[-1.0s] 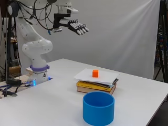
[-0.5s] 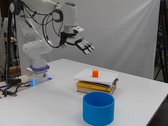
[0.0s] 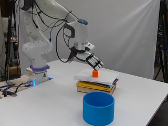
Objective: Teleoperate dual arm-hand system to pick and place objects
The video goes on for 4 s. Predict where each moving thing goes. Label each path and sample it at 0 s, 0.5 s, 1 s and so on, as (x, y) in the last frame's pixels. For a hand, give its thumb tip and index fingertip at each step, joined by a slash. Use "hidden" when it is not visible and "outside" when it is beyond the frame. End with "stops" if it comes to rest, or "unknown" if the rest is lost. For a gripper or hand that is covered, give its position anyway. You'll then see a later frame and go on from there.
small orange cube: (95, 73) (93, 71) (94, 49) (90, 44) (98, 77) (95, 90) (104, 89) (106, 100) (103, 106)
five-fingered robot hand: (94, 66)/(103, 65) (92, 70)/(97, 70) (92, 48)/(98, 47) (87, 41)/(94, 41) (96, 75)/(104, 75) (94, 88)/(101, 88) (103, 87)/(111, 86) (105, 95)/(115, 96) (104, 66)/(115, 68)

